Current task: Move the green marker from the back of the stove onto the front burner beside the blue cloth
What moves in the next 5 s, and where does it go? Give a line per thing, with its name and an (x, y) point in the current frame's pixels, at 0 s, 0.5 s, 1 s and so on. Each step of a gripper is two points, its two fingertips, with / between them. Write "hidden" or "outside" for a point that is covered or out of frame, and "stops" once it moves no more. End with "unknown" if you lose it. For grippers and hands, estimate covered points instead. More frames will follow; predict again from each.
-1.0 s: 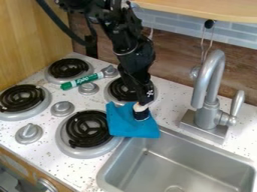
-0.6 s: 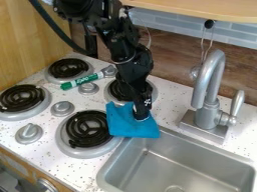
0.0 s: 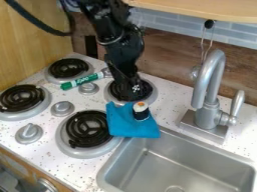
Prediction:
green marker: (82, 81) (82, 81) (82, 81) (82, 81) (82, 81) (82, 81) (82, 81) (82, 81) (79, 76) (81, 65) (83, 75)
black robot gripper: (129, 100)/(120, 90) (97, 91)/(88, 80) (81, 87)/(73, 76) (77, 87)/(69, 77) (77, 88)/(69, 78) (76, 89)/(68, 80) (72, 92)/(66, 82) (69, 91)/(66, 84) (66, 87)/(63, 82) (66, 79)/(63, 74) (64, 92)/(61, 86)

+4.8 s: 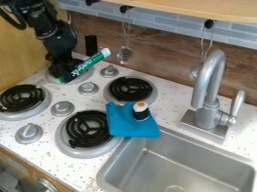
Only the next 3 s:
green marker: (85, 66) (81, 89) (81, 106) (85, 113) stops
black robot gripper: (67, 83)/(63, 77) (60, 106)/(56, 100) (58, 123)/(55, 117) (65, 129)/(61, 123) (66, 129)/(63, 123) (70, 134)/(62, 121) (69, 130)/(60, 115)

